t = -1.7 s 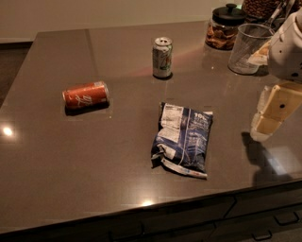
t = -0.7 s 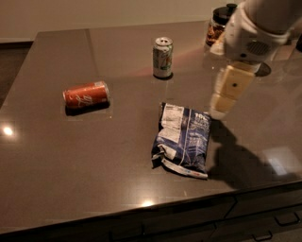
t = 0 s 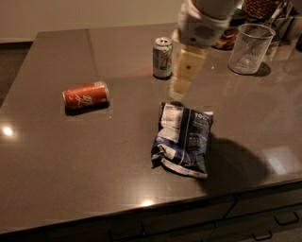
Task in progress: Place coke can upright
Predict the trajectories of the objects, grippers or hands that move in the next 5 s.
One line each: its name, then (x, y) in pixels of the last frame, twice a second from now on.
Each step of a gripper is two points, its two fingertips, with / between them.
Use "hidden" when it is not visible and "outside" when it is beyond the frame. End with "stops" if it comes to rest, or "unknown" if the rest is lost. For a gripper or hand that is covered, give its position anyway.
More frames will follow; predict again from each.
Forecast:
red coke can: (86, 95) (86, 95) (86, 95) (86, 95) (86, 95) (86, 95) (86, 95) (86, 95) (86, 95) (88, 92) (91, 83)
robot gripper: (176, 97)/(174, 84) (146, 90)/(144, 77) (120, 90)/(119, 76) (102, 96)/(101, 80) (88, 103)/(88, 85) (84, 108)/(83, 88) (82, 112)/(80, 91) (81, 114)/(79, 92) (80, 111)/(78, 93) (80, 103)/(79, 89) (82, 90)/(84, 76)

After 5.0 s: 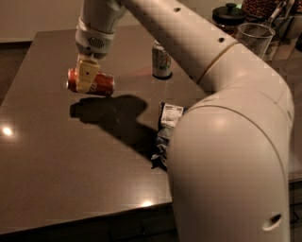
red coke can: (91, 83) (90, 77) (88, 72) (88, 68) (88, 69) (89, 69) (89, 66) (88, 65) (87, 67) (87, 69) (87, 70)
robot gripper: (82, 90)/(84, 76) (79, 83)/(82, 69) (76, 75)/(80, 62) (75, 70)/(79, 58) (75, 70)/(80, 58) (76, 69)/(82, 56) (78, 65)/(84, 53) (78, 64)/(84, 52) (77, 66)/(84, 54) (77, 67)/(84, 56) (77, 69)/(84, 58)

